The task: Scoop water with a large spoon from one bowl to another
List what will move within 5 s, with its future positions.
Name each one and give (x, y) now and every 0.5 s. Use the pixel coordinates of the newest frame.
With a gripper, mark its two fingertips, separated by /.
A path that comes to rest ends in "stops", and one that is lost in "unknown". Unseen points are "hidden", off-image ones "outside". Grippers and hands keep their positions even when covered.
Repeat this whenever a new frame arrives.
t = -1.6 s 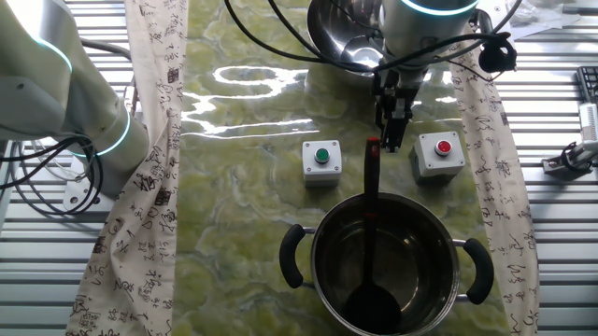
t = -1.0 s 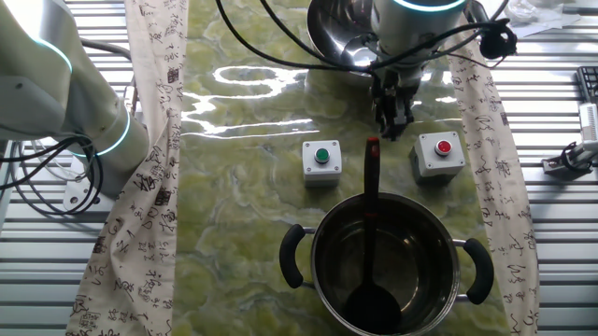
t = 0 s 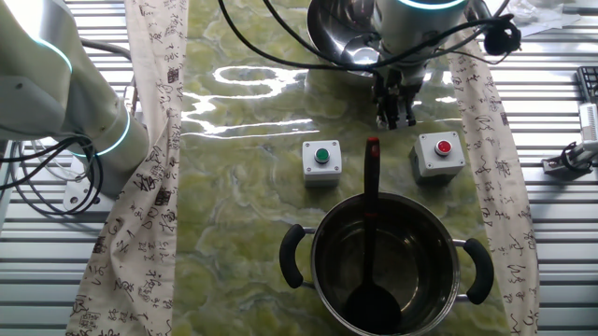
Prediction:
gripper: (383, 123)/(383, 123) (402, 133)/(402, 133) (413, 141)/(413, 141) (408, 156)/(408, 156) (390, 173)/(390, 173) (364, 194)/(364, 194) (369, 203)/(369, 203) (369, 205)/(369, 205) (374, 209)/(374, 209) (379, 212)/(379, 212) (380, 211)/(380, 211)

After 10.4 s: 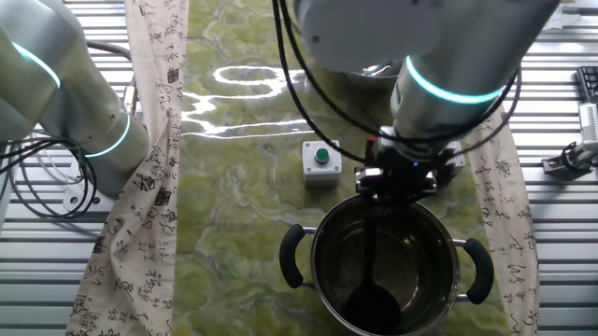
gripper: (381, 210)/(381, 210) (382, 210)/(382, 210) (376, 219)/(376, 219) (374, 234)/(374, 234) (376, 235)/(376, 235) (378, 231)/(378, 231) (380, 229)/(380, 229) (380, 226)/(380, 226) (380, 225)/(380, 225) (376, 225)/(382, 224) (364, 222)/(392, 221)

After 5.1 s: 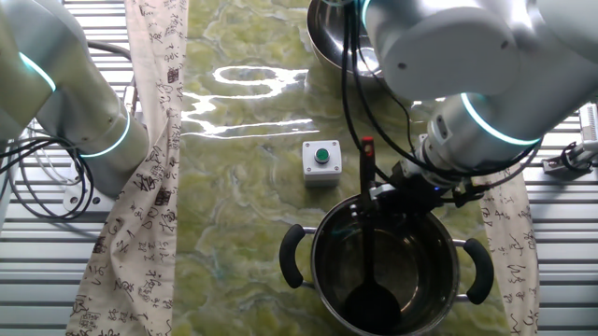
gripper: (362, 222)/(393, 220) (361, 220)/(392, 220) (353, 220)/(385, 220) (350, 218)/(382, 219) (346, 216)/(377, 217) (342, 216)/(374, 218) (343, 216)/(374, 218) (342, 216)/(374, 218) (343, 216)/(375, 218) (343, 216)/(375, 218) (347, 215)/(368, 217)

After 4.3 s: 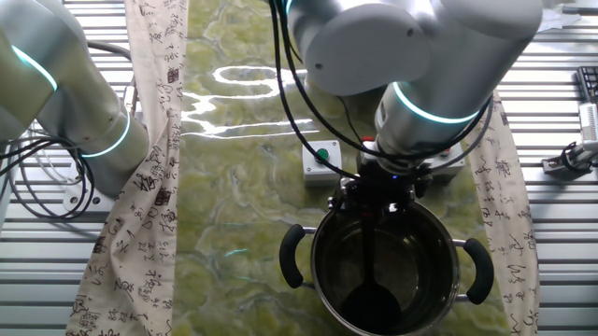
black ladle with red tip: (369, 248) (366, 248) (364, 247) (362, 246) (362, 244) (361, 240) (359, 235) (357, 229) (357, 222) (357, 217) (357, 213)
gripper: (343, 216)/(375, 218) (344, 215)/(370, 217) (352, 215)/(364, 216) (354, 214)/(365, 215) (355, 212)/(366, 213) (358, 210)/(369, 211) (357, 202)/(368, 204) (355, 198)/(366, 201) (355, 193)/(366, 195) (355, 189)/(366, 191) (355, 185)/(366, 188)

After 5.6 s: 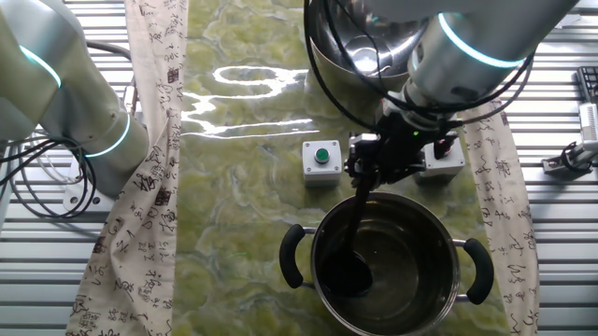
black ladle with red tip: (357, 210) (358, 208) (359, 205) (361, 204) (362, 203) (363, 202) (367, 202) (368, 203) (369, 206) (370, 212) (372, 213)
gripper: (356, 183)/(367, 186) (358, 181)/(369, 184) (360, 179)/(371, 182) (363, 176)/(374, 178) (362, 176)/(374, 179) (364, 176)/(376, 178) (370, 177)/(383, 179) (371, 178)/(383, 181) (370, 181)/(382, 183) (373, 187)/(385, 189) (374, 188)/(386, 190)

